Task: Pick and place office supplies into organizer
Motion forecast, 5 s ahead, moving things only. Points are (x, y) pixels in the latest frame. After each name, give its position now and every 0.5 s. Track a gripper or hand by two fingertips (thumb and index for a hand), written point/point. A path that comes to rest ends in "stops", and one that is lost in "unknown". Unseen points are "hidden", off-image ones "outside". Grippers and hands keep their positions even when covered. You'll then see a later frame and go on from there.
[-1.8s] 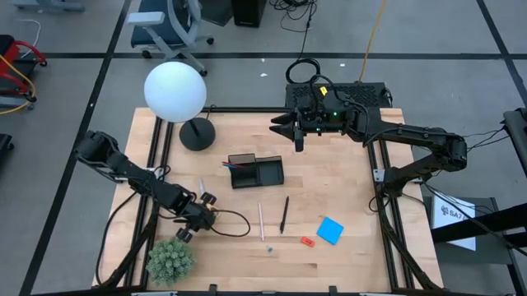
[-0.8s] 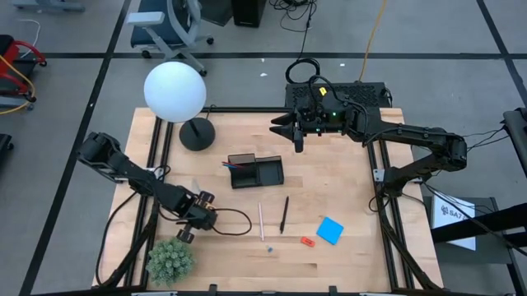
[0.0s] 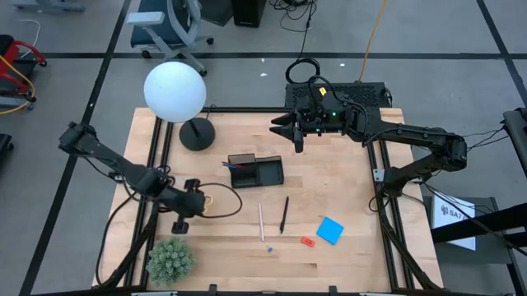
yellow-handled scissors: (201, 197) (208, 195) (220, 178) (229, 167) (239, 155) (248, 144) (246, 141) (243, 144) (241, 147) (239, 150) (240, 153)
robot's left gripper: (203, 214)/(203, 214) (210, 209)/(210, 209) (219, 189)/(219, 189) (225, 167)/(225, 167) (238, 157)/(238, 157) (249, 150)/(249, 150) (247, 146)/(247, 146) (243, 147)/(243, 147) (241, 152)/(241, 152) (240, 155)/(240, 156) (240, 154)/(241, 156)

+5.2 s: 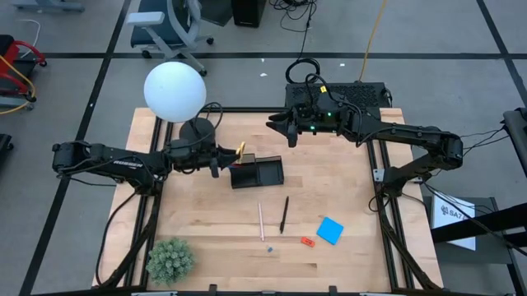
yellow-handled scissors: (240, 154) (240, 154) (247, 155) (254, 156) stops
robot's left gripper: (240, 153)/(241, 157) (239, 152)/(241, 157) (241, 150)/(243, 156) (246, 156)/(247, 168) (237, 170)/(234, 184) (240, 182)/(234, 195) (248, 198)/(238, 208) (259, 205)/(248, 212) (262, 213)/(250, 219) (263, 220)/(251, 225) (263, 226)/(251, 230)
robot's right gripper: (266, 122)/(268, 118) (266, 122)/(268, 117) (266, 122)/(268, 117) (266, 123)/(268, 118) (266, 123)/(268, 118) (268, 125)/(271, 121) (271, 121)/(273, 119) (272, 125)/(274, 122) (272, 128)/(273, 125) stops

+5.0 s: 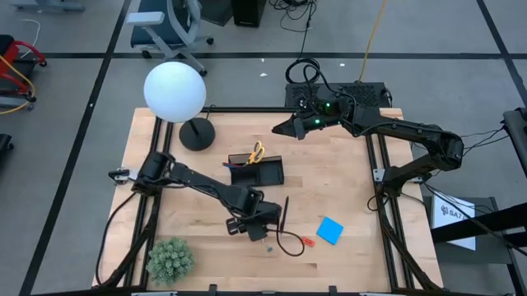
robot's left gripper: (263, 225)/(251, 229) (264, 230)/(252, 233) (260, 233)/(253, 235) (259, 234)/(254, 235) (258, 235)/(257, 235) (259, 237)/(259, 237) (259, 236)/(258, 236) (258, 234)/(258, 234) (258, 232)/(258, 232) (257, 230)/(257, 230) (259, 224)/(259, 224)

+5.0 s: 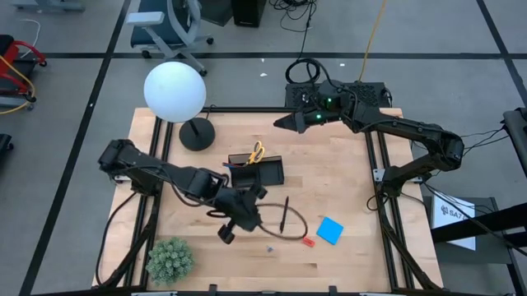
pale pink pen: hidden hidden hidden (268, 162) (261, 146) (255, 145) (252, 144) (248, 147) (242, 153) (236, 159) (238, 160)
robot's left gripper: (260, 223)/(260, 223) (274, 202)/(274, 202) (280, 185)/(280, 185) (277, 156)/(277, 156) (268, 135)/(268, 135) (256, 135)/(256, 135) (253, 131)/(253, 131) (250, 135)/(250, 135) (244, 141)/(244, 141) (237, 148)/(237, 148) (234, 156)/(234, 156)
robot's right gripper: (274, 123)/(275, 122) (274, 116)/(275, 115) (275, 113)/(276, 111) (278, 104)/(279, 103) (280, 103)/(280, 102) (280, 99)/(281, 98) stops

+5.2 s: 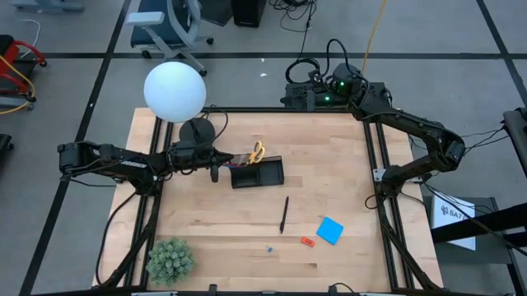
robot's left gripper: (234, 157)/(234, 157) (237, 152)/(239, 158) (251, 142)/(252, 150) (251, 119)/(252, 123) (230, 96)/(230, 98) (223, 92)/(222, 94) (223, 93)/(222, 95) (224, 95)/(224, 98) stops
robot's right gripper: (280, 99)/(281, 99) (280, 99)/(281, 99) (282, 101)/(281, 99) (291, 116)/(286, 113) (285, 137)/(280, 131) (279, 141)/(276, 133) (280, 167)/(277, 160) (294, 194)/(288, 189) (283, 204)/(278, 200) (290, 206)/(284, 202) (293, 212)/(286, 208)

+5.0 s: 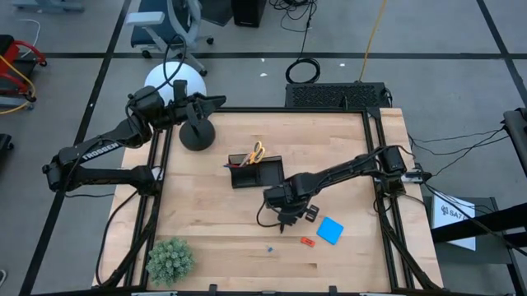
black pen: (284, 215) (284, 215) (284, 215) (284, 215) (283, 215) (282, 214) (276, 212) (259, 211) (239, 212) (228, 194) (220, 172)
hand on the left: outside outside outside (118, 105)/(108, 112) (226, 52)/(219, 58) (263, 22)/(255, 27) outside outside outside outside outside
robot's left gripper: (225, 98)/(225, 100) (227, 101)/(227, 103) (227, 103)/(227, 105) (228, 105)/(228, 107) (228, 104)/(228, 107) (228, 104)/(228, 107) (227, 103)/(227, 106) (216, 93)/(215, 98) (200, 99)/(197, 106) (195, 119)/(189, 127) (194, 130)/(186, 138)
robot's right gripper: (293, 212)/(286, 208) (291, 213)/(284, 210) (288, 212)/(281, 208) (289, 213)/(282, 209) (289, 212)/(287, 211) (288, 212)/(287, 212) (280, 211)/(279, 210) (265, 206)/(264, 206) (246, 214)/(245, 213) (221, 201)/(221, 201) (220, 178)/(219, 177)

